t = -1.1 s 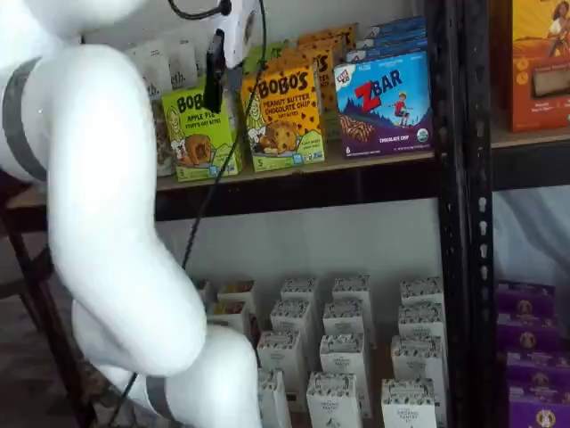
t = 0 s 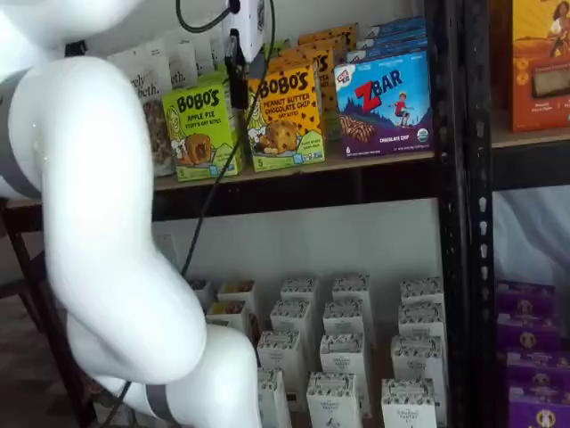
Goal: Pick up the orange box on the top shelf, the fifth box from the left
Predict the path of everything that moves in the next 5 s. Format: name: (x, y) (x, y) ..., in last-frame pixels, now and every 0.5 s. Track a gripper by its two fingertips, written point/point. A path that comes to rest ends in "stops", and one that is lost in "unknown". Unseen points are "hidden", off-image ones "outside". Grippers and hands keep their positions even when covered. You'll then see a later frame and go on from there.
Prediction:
gripper: (242, 104)/(258, 78) (249, 95)/(264, 69) (256, 76)/(269, 52) (264, 79)/(277, 60) (268, 90)/(281, 73) (272, 97)/(284, 79) (274, 99)/(284, 83) (275, 99)/(284, 85) (275, 100)/(284, 85) stops

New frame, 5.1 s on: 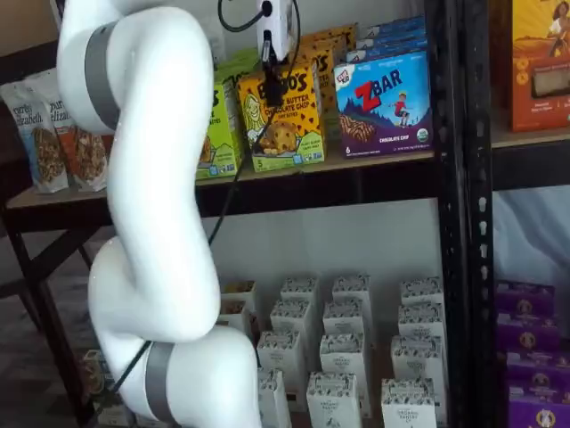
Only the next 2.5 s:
orange Bobo's peanut butter chocolate chip box: (282, 117) (281, 118) (274, 114) (266, 115) (260, 131) (258, 144)
gripper: (276, 100)/(283, 90) (276, 100)/(282, 92) (268, 97)/(274, 88) (260, 97)/(266, 87) (253, 113)/(260, 103) (247, 138)/(255, 127)

